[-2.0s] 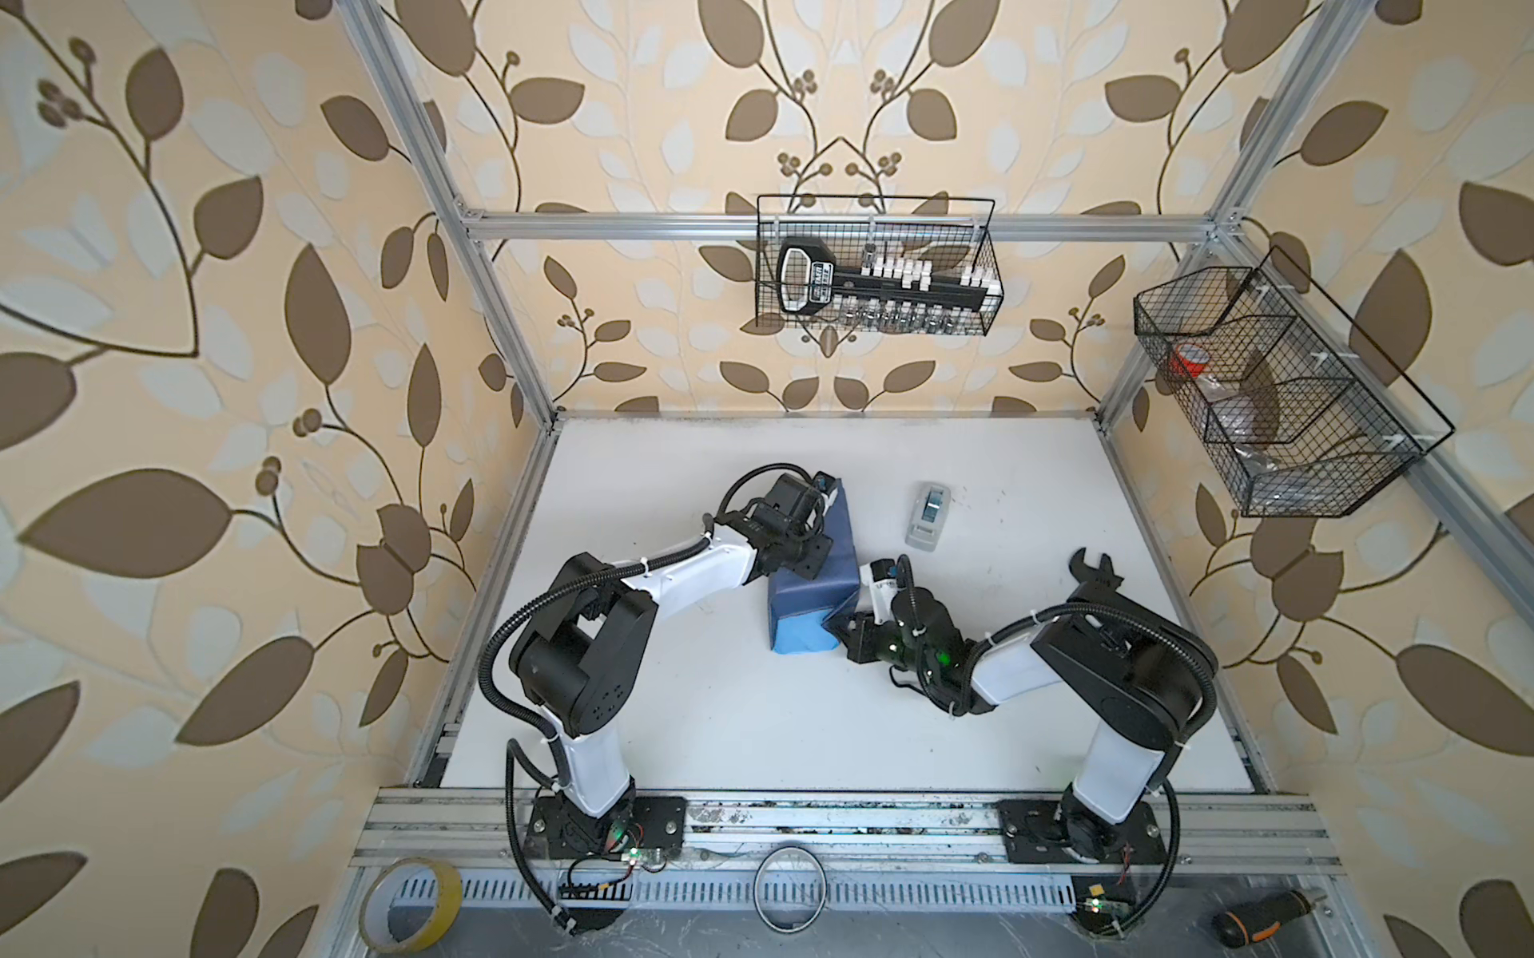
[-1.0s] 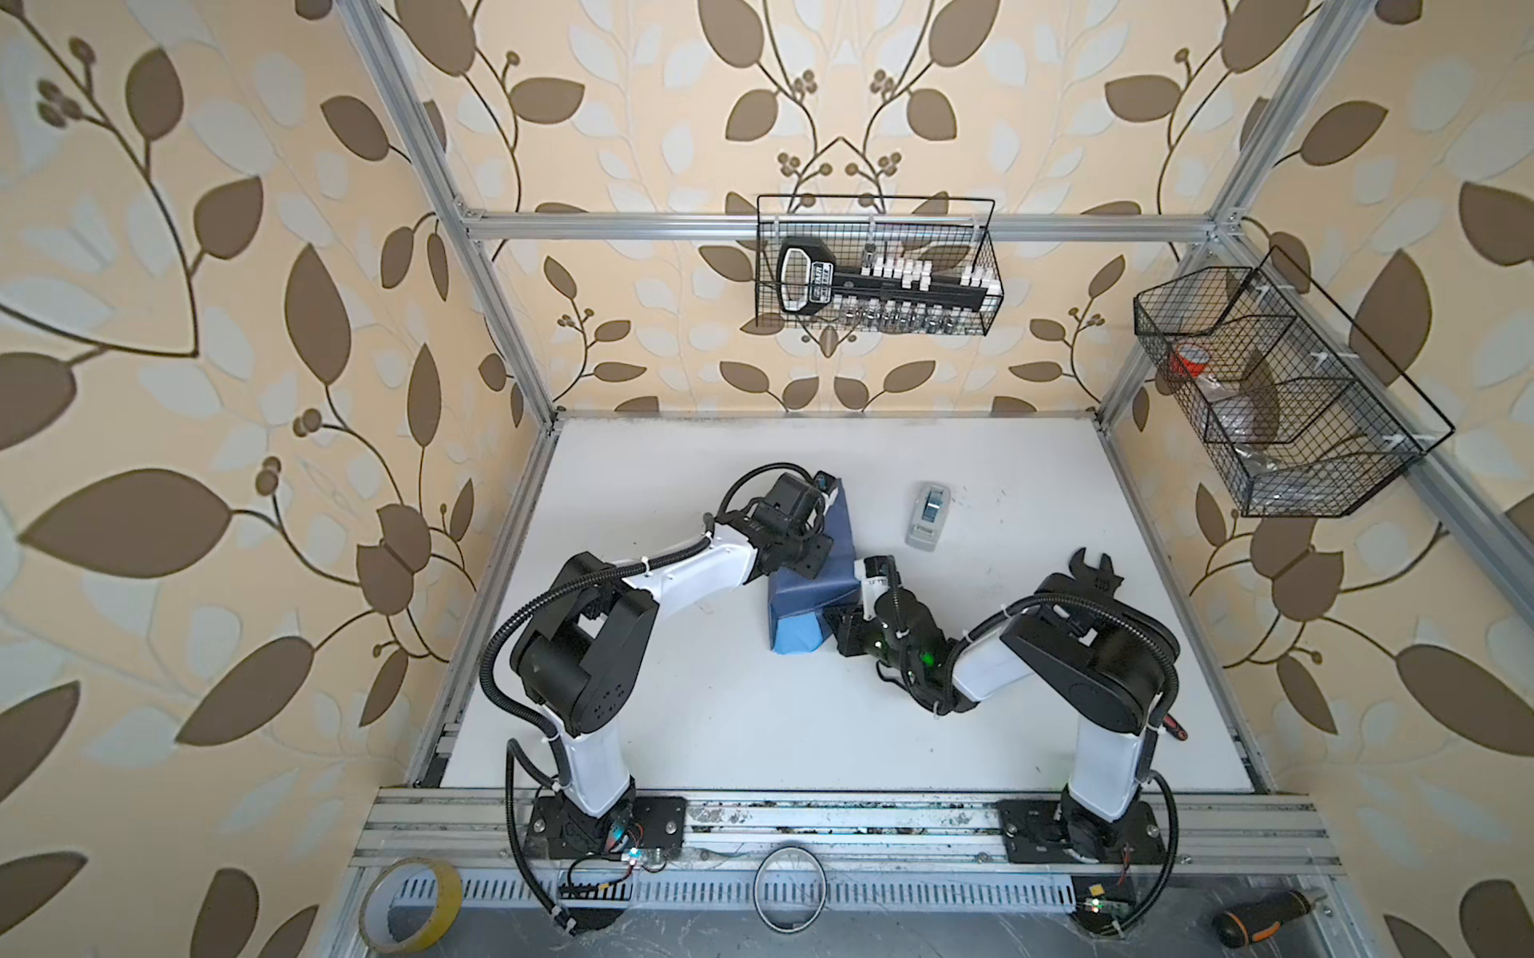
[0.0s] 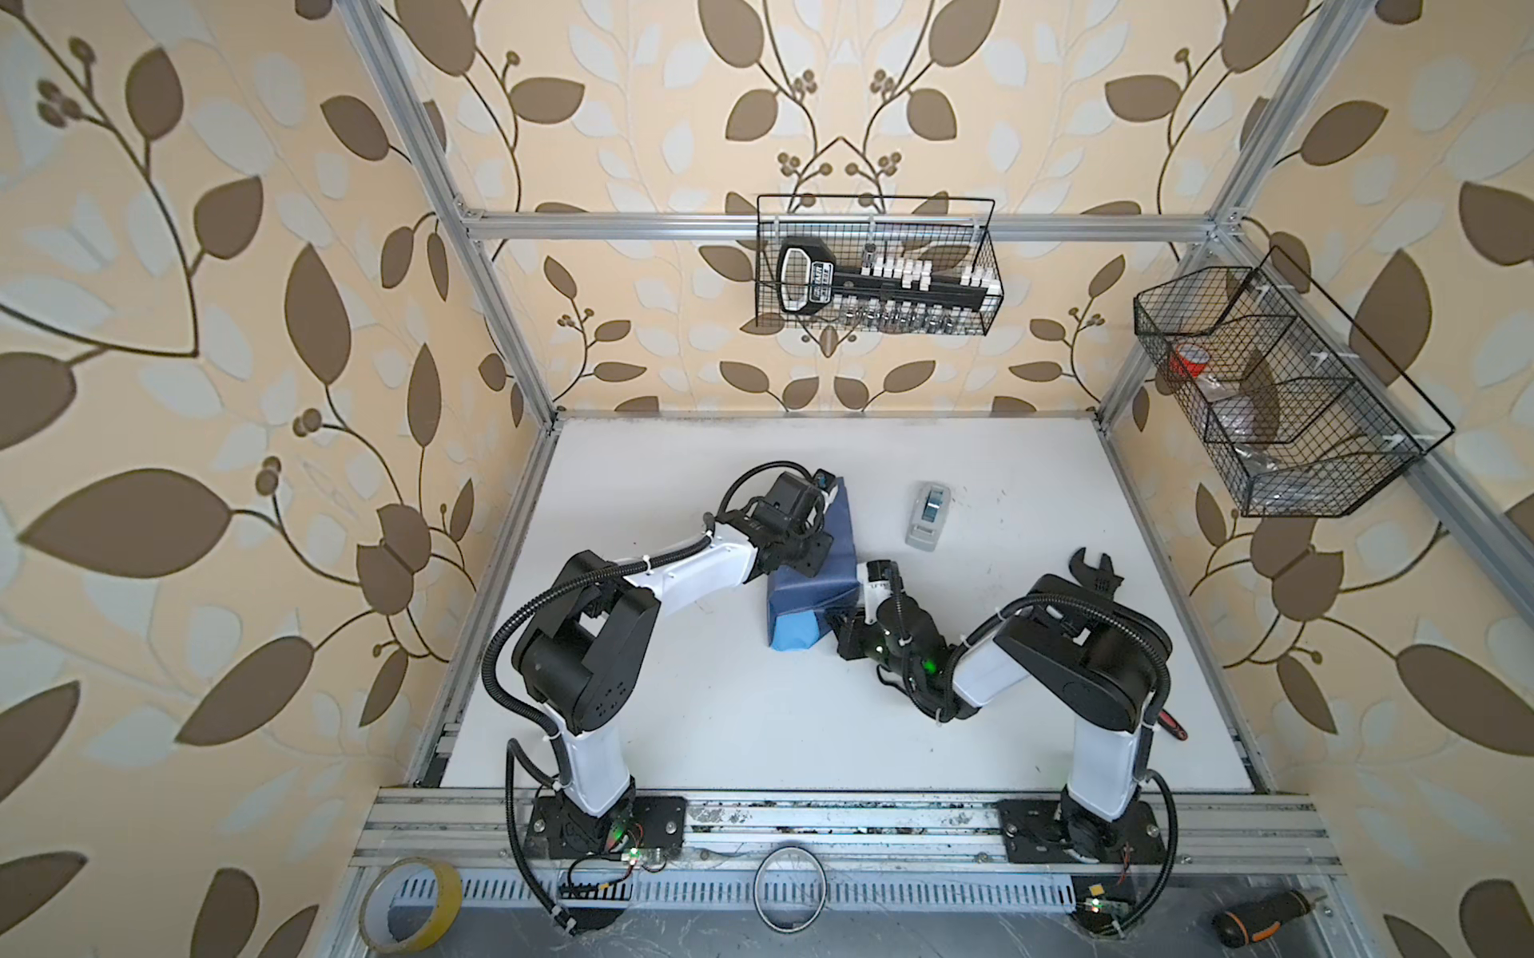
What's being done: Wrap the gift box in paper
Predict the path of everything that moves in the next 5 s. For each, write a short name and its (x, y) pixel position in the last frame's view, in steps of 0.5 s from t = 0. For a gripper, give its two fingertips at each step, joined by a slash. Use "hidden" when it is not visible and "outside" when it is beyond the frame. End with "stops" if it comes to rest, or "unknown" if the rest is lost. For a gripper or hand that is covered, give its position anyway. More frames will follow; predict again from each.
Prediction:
left gripper: (817, 553)/(825, 560) (817, 553)/(825, 560) (817, 553)/(825, 560) (817, 553)/(825, 560) (821, 553)/(828, 560) (827, 553)/(834, 560) (765, 584)/(767, 592) (750, 625)/(753, 632) (768, 625)/(768, 632) (777, 625)/(777, 632) (791, 632)/(791, 637)
right gripper: (825, 613)/(825, 620) (822, 622)/(822, 629) (819, 631)/(819, 638) (826, 626)/(826, 633) (842, 614)/(842, 621) (858, 604)/(858, 611) (856, 558)/(856, 565) (836, 544)/(836, 551) (830, 562)/(830, 569) stops

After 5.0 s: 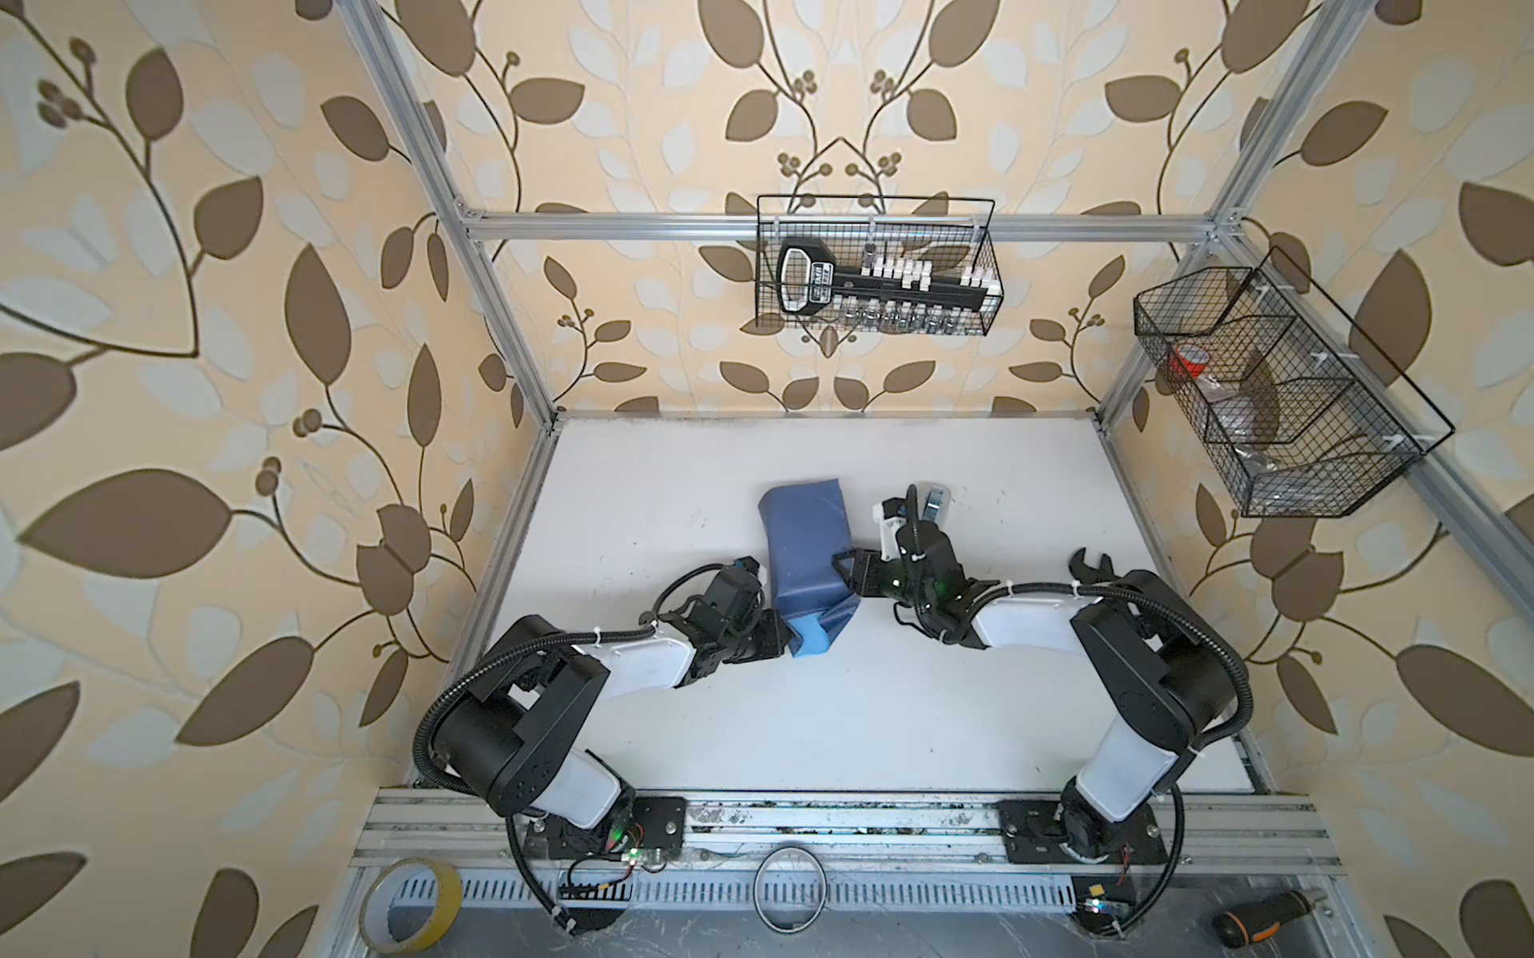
left gripper: (791, 632)/(791, 637) (796, 625)/(796, 632) (797, 622)/(797, 629) (798, 619)/(798, 626) (794, 624)/(795, 631) (789, 633)/(791, 640) (801, 638)/(801, 646) (810, 642)/(812, 649) (812, 640)/(814, 648) (808, 633)/(810, 640) (817, 643)/(819, 651)

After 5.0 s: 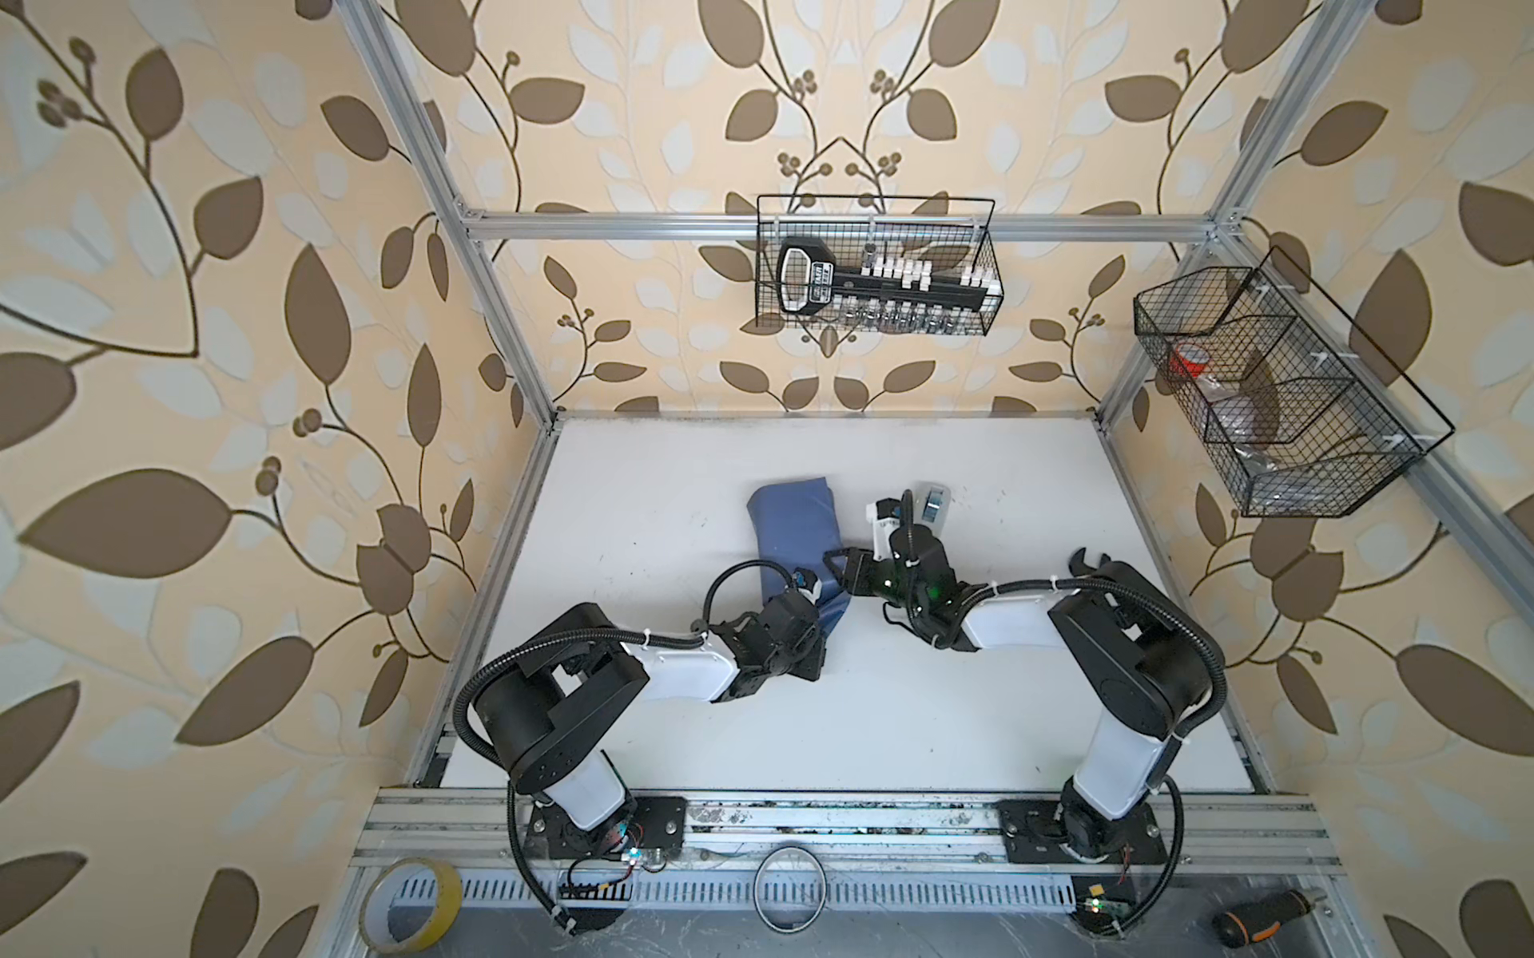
gift box in blue wrapping paper: (798, 558) (799, 558) (801, 558) (801, 558) (802, 560) (809, 570) stops
left gripper: (817, 644)/(820, 651) (810, 635)/(812, 642) (799, 617)/(801, 624) (792, 590)/(794, 597) (789, 573)/(789, 581) (801, 579)/(801, 586) (813, 584)/(813, 591) (817, 620)/(821, 630) (832, 673)/(841, 687) stops
right gripper: (825, 556)/(825, 563) (825, 556)/(825, 563) (825, 556)/(825, 563) (833, 563)/(833, 571) (848, 592)/(848, 606) (846, 592)/(846, 605) (844, 592)/(844, 604) (875, 592)/(876, 604) (901, 589)/(904, 601) stops

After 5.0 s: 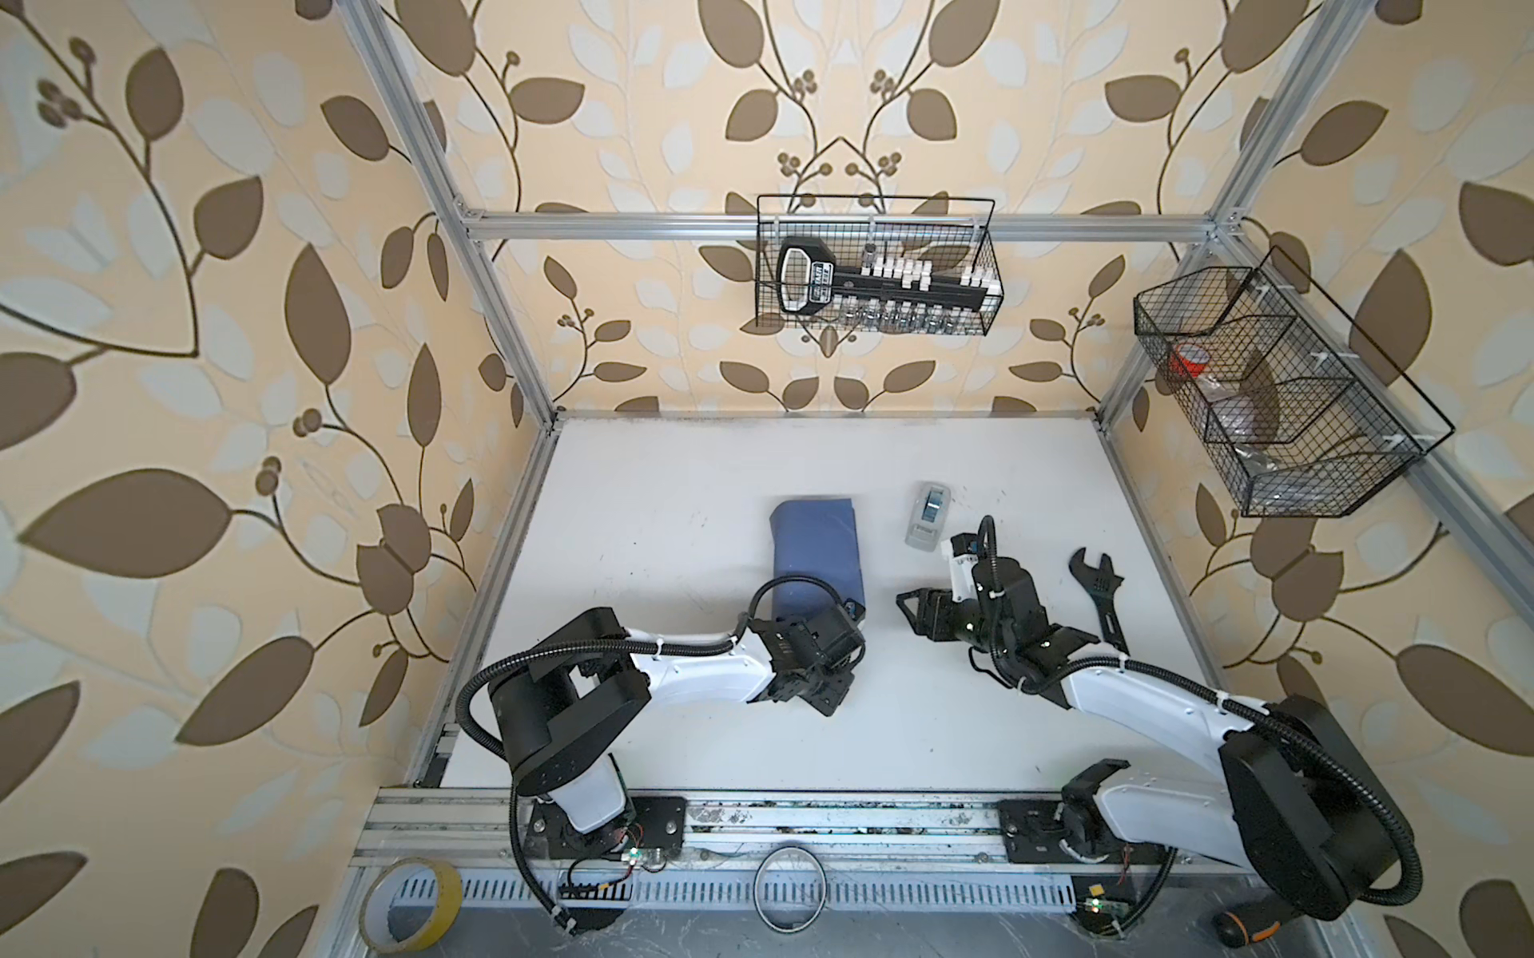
left gripper: (839, 671)/(846, 678) (839, 666)/(846, 673) (841, 662)/(848, 669) (844, 660)/(852, 667) (842, 653)/(849, 660) (835, 643)/(843, 650) (835, 637)/(842, 644) (836, 632)/(844, 639) (834, 629)/(842, 637) (802, 621)/(824, 639) (790, 638)/(815, 655)
right gripper: (896, 594)/(899, 606) (896, 596)/(899, 608) (898, 601)/(900, 613) (900, 609)/(901, 619) (888, 632)/(888, 641) (861, 661)/(861, 668) (846, 663)/(846, 670) (841, 651)/(841, 658) (839, 642)/(839, 649) stops

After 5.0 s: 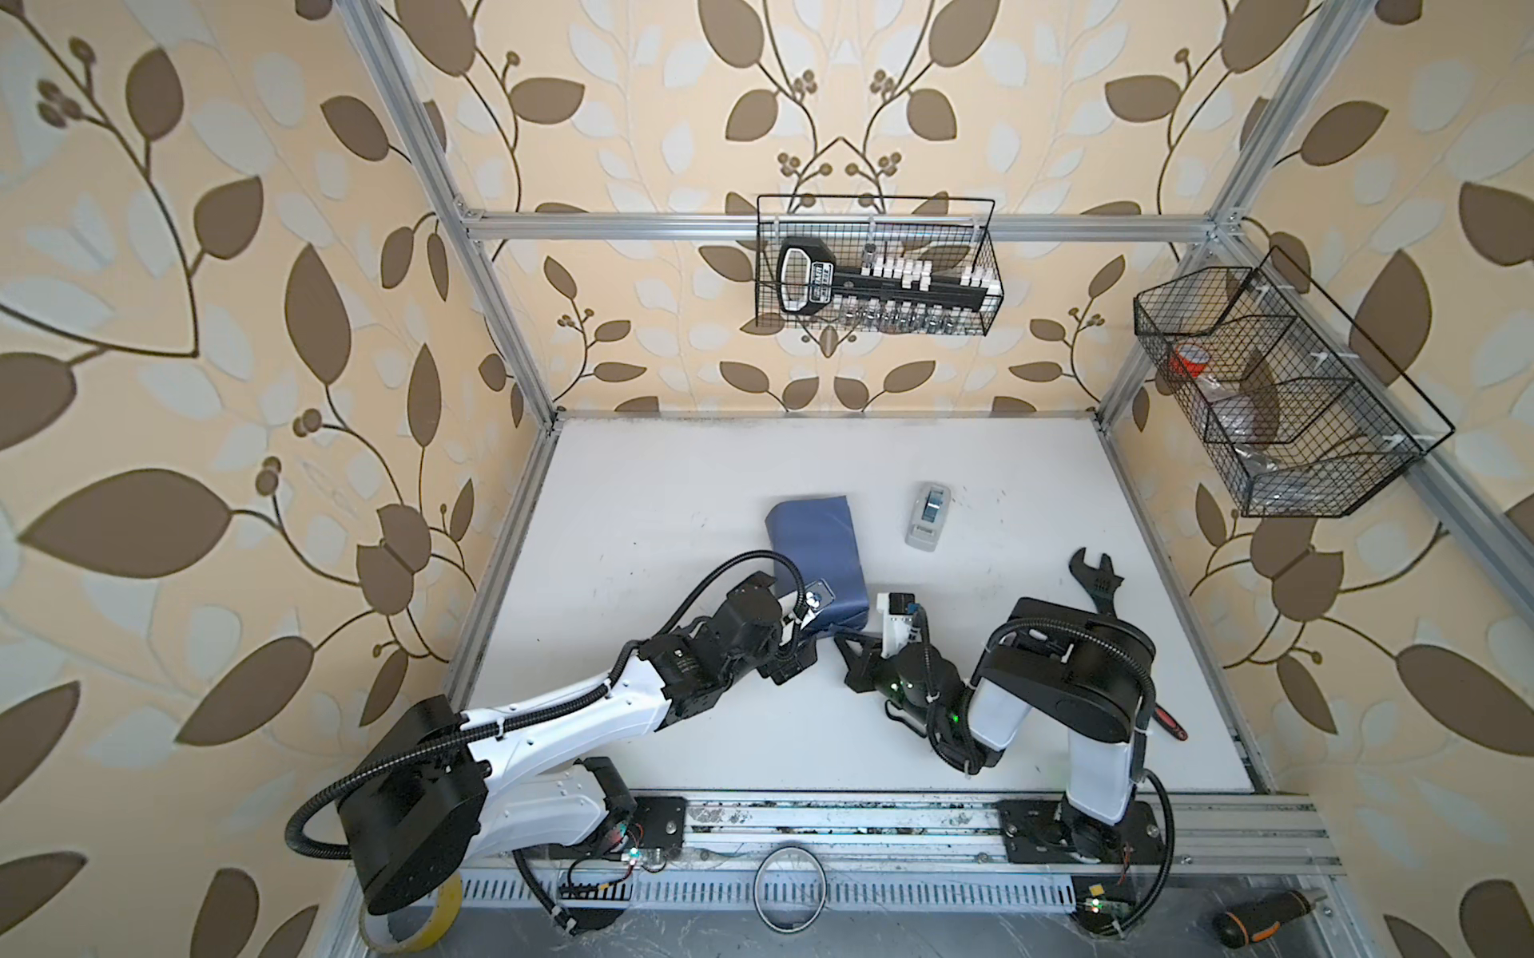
right gripper: (836, 635)/(834, 642) (836, 635)/(834, 642) (836, 635)/(834, 642) (839, 635)/(836, 642) (860, 632)/(858, 639) (857, 625)/(853, 633) (848, 618)/(842, 626) (851, 610)/(844, 619) stops

